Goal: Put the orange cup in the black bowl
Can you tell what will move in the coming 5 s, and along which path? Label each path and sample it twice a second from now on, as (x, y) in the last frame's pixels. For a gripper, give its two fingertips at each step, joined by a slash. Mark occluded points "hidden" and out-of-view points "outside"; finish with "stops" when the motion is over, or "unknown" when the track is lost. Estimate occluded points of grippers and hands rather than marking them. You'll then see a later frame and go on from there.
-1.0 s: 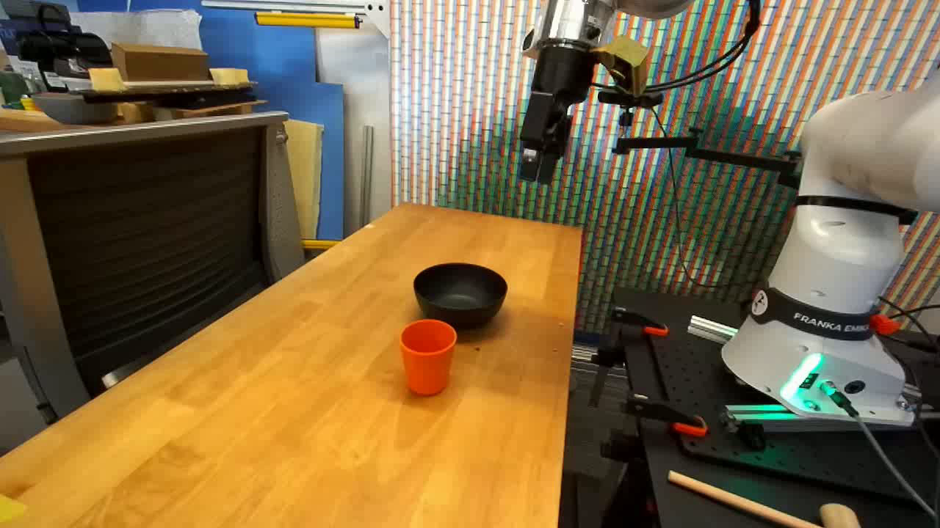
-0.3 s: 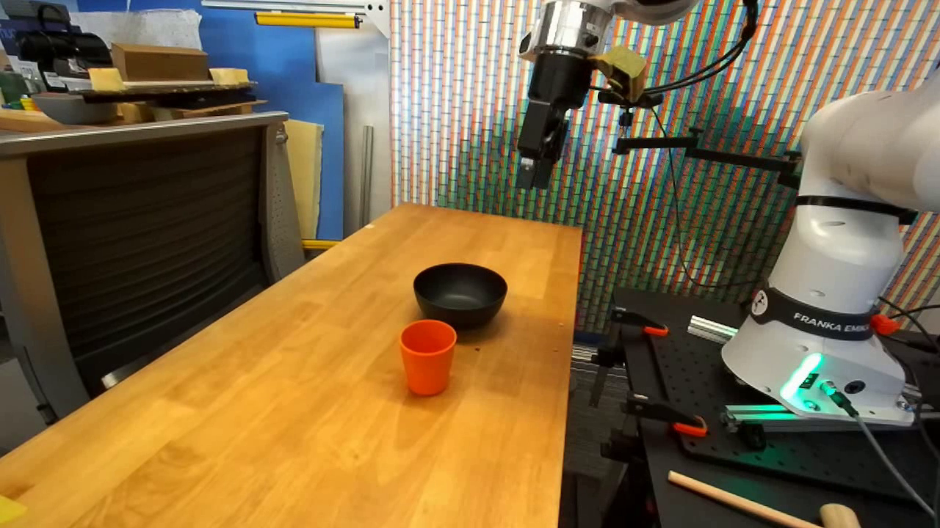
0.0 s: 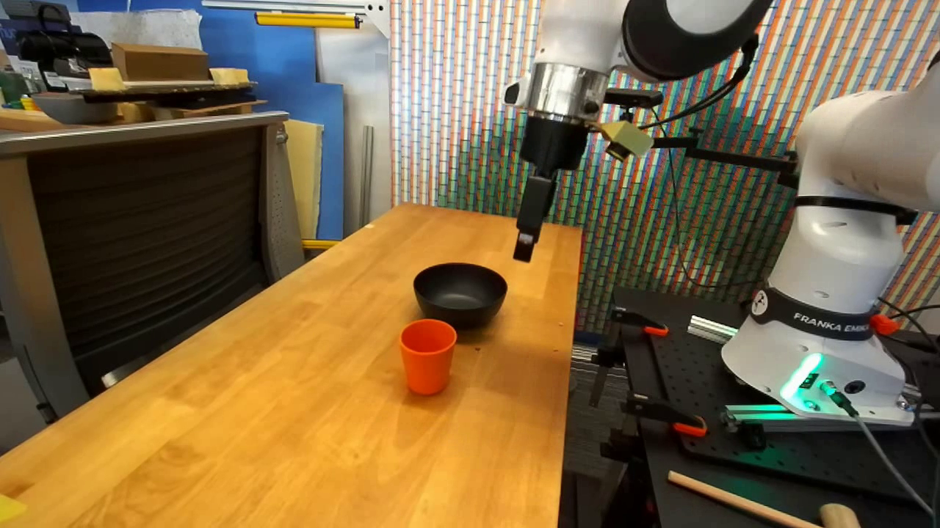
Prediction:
orange cup: (427, 356) (427, 356) (427, 356) (427, 356) (419, 361) (404, 330) (384, 257) (396, 204) (464, 201) (497, 263) (499, 294)
black bowl: (460, 295) (460, 295) (460, 295) (460, 295) (460, 295) (460, 295) (460, 295) (460, 295) (460, 295) (473, 292) (502, 291)
gripper: (530, 240)/(522, 258) (504, 310)/(510, 353) (457, 308)/(472, 362) (447, 337)/(467, 395) (419, 381)/(431, 420) (400, 386)/(401, 390) (371, 318)/(370, 322) (383, 193)/(381, 195) (453, 214)/(451, 217) (496, 282)/(495, 284) (494, 314)/(493, 318)

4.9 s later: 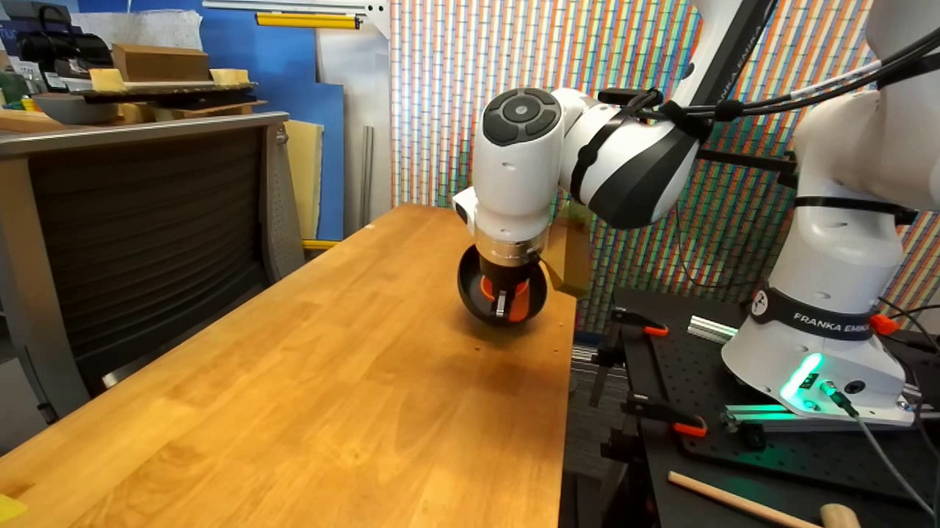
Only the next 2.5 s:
orange cup: (505, 295) (482, 294) (486, 294) (498, 304) stops
black bowl: (501, 285) (505, 310) (505, 318) stops
gripper: (501, 309)/(501, 312) (473, 313)/(473, 316) (474, 298)/(474, 301) (499, 319)/(496, 325) (474, 272)/(469, 294) (481, 169)/(479, 187)

